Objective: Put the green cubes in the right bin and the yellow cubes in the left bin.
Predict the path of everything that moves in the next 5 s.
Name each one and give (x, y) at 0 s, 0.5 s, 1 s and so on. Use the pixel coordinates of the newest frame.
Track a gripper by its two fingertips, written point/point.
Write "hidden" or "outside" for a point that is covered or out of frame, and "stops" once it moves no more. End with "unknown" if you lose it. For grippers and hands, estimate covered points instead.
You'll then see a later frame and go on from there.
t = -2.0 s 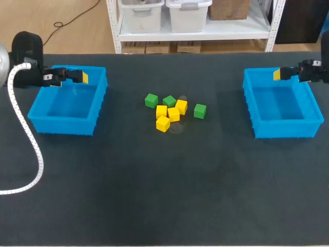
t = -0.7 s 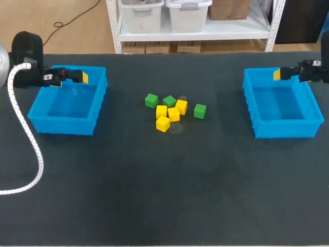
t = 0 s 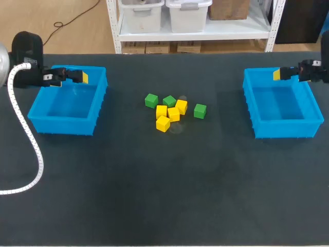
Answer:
green cube: (200, 111) (200, 111) (200, 111) (200, 111) (200, 111) (200, 111) (203, 107) (234, 77) (281, 64) (289, 89) (288, 103)
right gripper: (274, 76)/(300, 80) (240, 71)/(266, 65) (211, 88)/(230, 76) (203, 107)/(222, 92) (197, 121)/(215, 103) (195, 122)/(211, 106) (198, 116)/(208, 105) (230, 83)/(240, 74) (274, 69)/(288, 62) (263, 84)/(282, 77) (220, 70)/(242, 59)

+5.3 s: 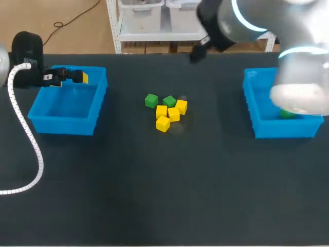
green cube: (151, 101) (151, 101) (151, 101) (151, 101) (151, 101) (151, 101) (151, 101) hidden hidden (238, 51) (260, 65)
right gripper: (194, 62)/(218, 48) (175, 69)/(198, 53) (161, 77)/(182, 59) (162, 89)/(184, 71) (154, 99)/(175, 81) (146, 108)/(166, 91) (150, 112)/(164, 97) (153, 96)/(163, 87) (167, 66)/(179, 58) (220, 58)/(234, 51) (254, 72)/(268, 67)

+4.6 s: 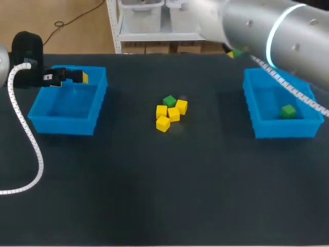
green cube: (238, 51) (265, 68) (271, 75) (258, 88) (258, 88) (258, 88) hidden hidden hidden hidden hidden
right gripper: (232, 57)/(246, 50) (259, 76)/(273, 72) (264, 81)/(280, 77) (241, 66)/(273, 57) (199, 54)/(230, 44) (171, 68)/(200, 55) (162, 78)/(189, 65) (162, 87)/(188, 74) (161, 96)/(187, 83) (161, 103)/(186, 90) (162, 106)/(187, 93)

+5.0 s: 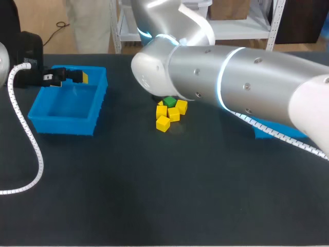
green cube: (170, 102) (172, 101) (173, 101) hidden hidden (257, 67) (275, 83) (271, 94) (271, 96) stops
left gripper: (87, 79)/(61, 84) (87, 79)/(61, 84) (87, 79)/(61, 84) (87, 79)/(61, 84) (87, 79)/(61, 84) (87, 79)/(61, 84) (87, 79)/(61, 84) (87, 79)/(61, 84) (87, 79)/(61, 84) (86, 80)/(60, 85) (101, 76)/(74, 78)
right gripper: (162, 106)/(187, 93) (165, 104)/(183, 94) (169, 97)/(181, 91) (179, 72)/(192, 66) (207, 58)/(220, 52) (250, 66)/(264, 62) (268, 79)/(284, 76) (262, 78)/(284, 74) (258, 78)/(288, 73) stops

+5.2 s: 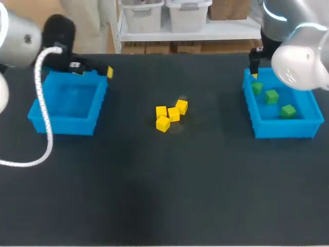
yellow cube: (163, 123) (163, 123) (163, 123) (163, 123) (163, 123) (163, 123) (163, 123) (160, 123) (148, 105) (102, 87) (74, 93)
left gripper: (112, 74)/(84, 73) (139, 88)/(111, 83) (157, 100)/(129, 93) (163, 110)/(135, 103) (169, 123)/(143, 113) (175, 132)/(148, 120) (177, 130)/(149, 118) (167, 128)/(154, 122) (154, 109)/(141, 102) (111, 90)/(94, 87) (83, 88)/(62, 88)

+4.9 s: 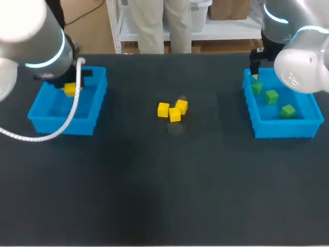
yellow cube: (71, 89) (87, 110) stops
yellow cube: (163, 110) (163, 110) (163, 110) (163, 110) (163, 110) (163, 110) (163, 110) (163, 110) (164, 105) (157, 85) (121, 60)
left gripper: (80, 89)/(63, 89) (94, 85)/(59, 86) (135, 77)/(104, 70) (167, 90)/(141, 76) (169, 100)/(154, 81) (160, 101)/(157, 84) (161, 108)/(160, 92) (161, 115)/(162, 101) (163, 114)/(165, 102) (159, 94)/(157, 81) (126, 69)/(119, 56)

